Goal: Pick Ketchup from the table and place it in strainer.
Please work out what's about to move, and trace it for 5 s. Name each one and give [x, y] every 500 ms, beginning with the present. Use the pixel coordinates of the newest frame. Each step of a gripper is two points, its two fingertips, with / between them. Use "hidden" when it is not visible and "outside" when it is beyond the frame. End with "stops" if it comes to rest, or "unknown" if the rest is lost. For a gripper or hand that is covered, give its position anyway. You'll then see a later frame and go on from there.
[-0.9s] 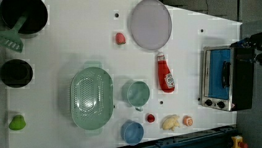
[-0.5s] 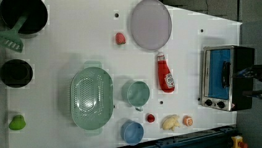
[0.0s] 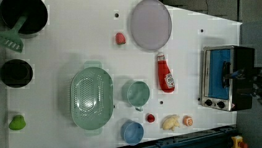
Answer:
red ketchup bottle: [165, 75] [165, 75] [165, 75] [165, 75] [165, 75] [165, 74] [178, 73] [181, 75] [171, 79] [130, 92] [100, 101]
black robot gripper: [225, 77]/[239, 94] [203, 80]/[216, 90] [182, 83]/[194, 86] [168, 83]/[180, 83] [161, 81]/[173, 81] [161, 79]/[171, 79] [174, 78]/[184, 79] [176, 82]/[187, 83] [165, 86]/[177, 87] [124, 102]/[136, 102] [93, 111]/[105, 109]

